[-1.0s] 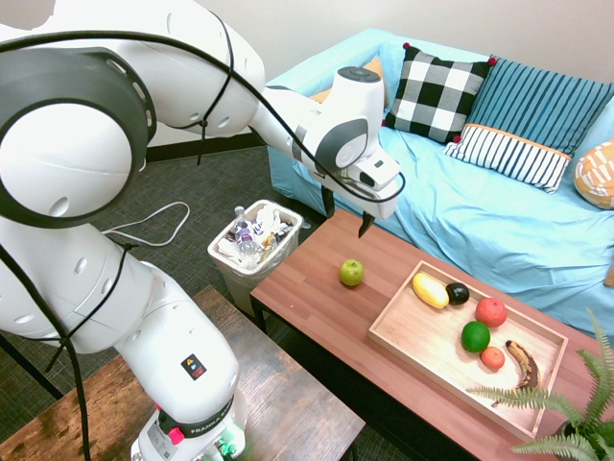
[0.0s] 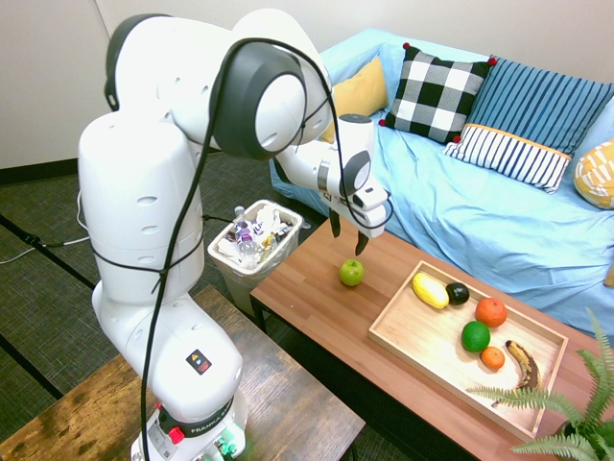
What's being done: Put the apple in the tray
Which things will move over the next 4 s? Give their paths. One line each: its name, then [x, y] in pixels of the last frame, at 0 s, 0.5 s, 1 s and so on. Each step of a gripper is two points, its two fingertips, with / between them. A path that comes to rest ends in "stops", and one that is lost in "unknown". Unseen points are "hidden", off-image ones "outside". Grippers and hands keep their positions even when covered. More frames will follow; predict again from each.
green apple: [351, 273] [351, 273] [351, 273] [351, 273] [361, 265] [399, 280] [431, 312] [438, 328] [436, 331]
gripper: [359, 250]/[340, 234] [362, 267]/[344, 251] [361, 276]/[344, 260] [359, 282]/[343, 266] [364, 272]/[351, 259] [412, 290]/[400, 272] [435, 326]/[422, 306] [444, 340]/[432, 319] [439, 343]/[428, 322]

